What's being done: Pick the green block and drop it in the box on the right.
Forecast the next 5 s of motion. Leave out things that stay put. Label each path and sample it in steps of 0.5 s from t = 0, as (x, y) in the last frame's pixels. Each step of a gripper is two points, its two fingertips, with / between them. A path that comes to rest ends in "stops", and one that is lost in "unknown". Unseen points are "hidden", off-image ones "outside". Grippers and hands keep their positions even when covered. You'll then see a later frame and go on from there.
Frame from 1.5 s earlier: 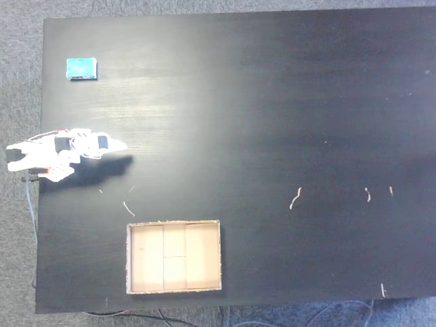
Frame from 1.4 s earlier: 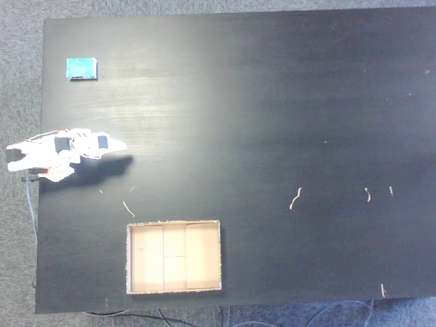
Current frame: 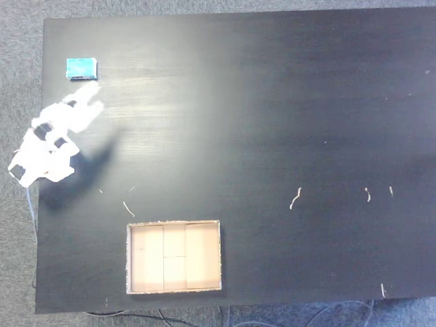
blue-green block: (82, 69) (82, 69) (81, 72) (127, 132) (142, 195) (146, 255) (155, 265) (165, 262) (175, 259) stops
gripper: (103, 101)/(102, 88) (82, 84)/(82, 68) (81, 83)/(81, 72) (134, 97)/(139, 87) (141, 243)/(149, 240) (142, 271)/(151, 272) (154, 258)/(177, 259) (115, 159)/(115, 159) (128, 151)/(128, 151) stops

